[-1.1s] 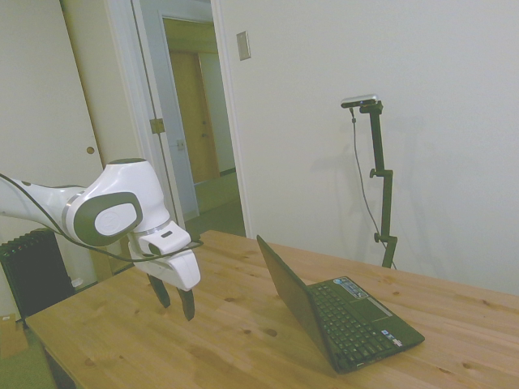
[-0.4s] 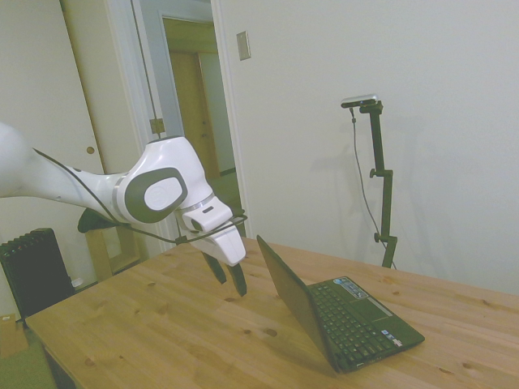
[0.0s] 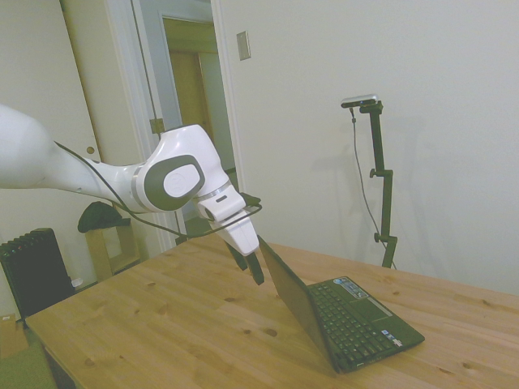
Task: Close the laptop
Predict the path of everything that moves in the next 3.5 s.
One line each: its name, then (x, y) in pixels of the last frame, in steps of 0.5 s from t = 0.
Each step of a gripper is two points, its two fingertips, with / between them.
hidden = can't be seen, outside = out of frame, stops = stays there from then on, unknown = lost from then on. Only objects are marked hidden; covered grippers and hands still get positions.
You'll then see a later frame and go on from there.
black laptop: (339, 314) (339, 314) (339, 314) (339, 314) (342, 314) (347, 313) (352, 318) (354, 323)
gripper: (261, 281)/(247, 268) (271, 285)/(259, 270) (275, 283)/(267, 272) (278, 277)/(274, 271) (294, 281)/(294, 281) (332, 288)/(332, 288) (354, 317)/(354, 317) unknown

